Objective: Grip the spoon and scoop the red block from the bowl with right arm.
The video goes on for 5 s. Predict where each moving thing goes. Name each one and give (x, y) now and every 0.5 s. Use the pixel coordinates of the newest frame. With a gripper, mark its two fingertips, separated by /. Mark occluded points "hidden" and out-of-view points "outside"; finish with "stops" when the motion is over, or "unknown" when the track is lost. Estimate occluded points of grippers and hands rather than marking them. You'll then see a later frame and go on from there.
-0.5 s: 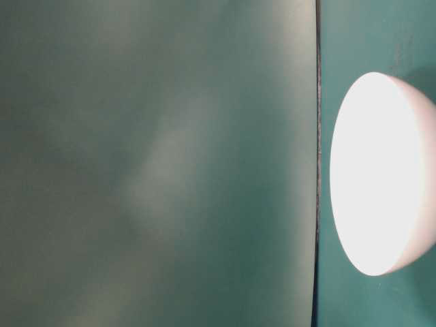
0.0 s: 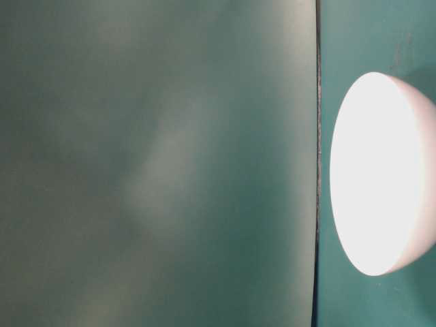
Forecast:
red plastic spoon: hidden hidden hidden hidden hidden hidden (422, 47) (401, 76) (380, 106) (380, 129) (379, 149)
black robot gripper: outside outside outside outside outside outside outside outside (307, 72)/(311, 63) (314, 89)/(318, 80) (317, 109)/(322, 98)

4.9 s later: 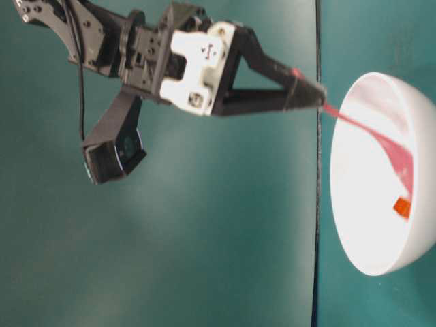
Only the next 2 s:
red plastic spoon: (384, 146) (360, 159) (336, 172) (231, 155) (149, 134)
small red block: (403, 208) (375, 218) (347, 229) (235, 207) (151, 182)
black robot gripper: (322, 108)/(326, 97) (300, 116)/(306, 105) (279, 124)/(287, 113) (182, 94)/(197, 86) (104, 60)/(122, 55)

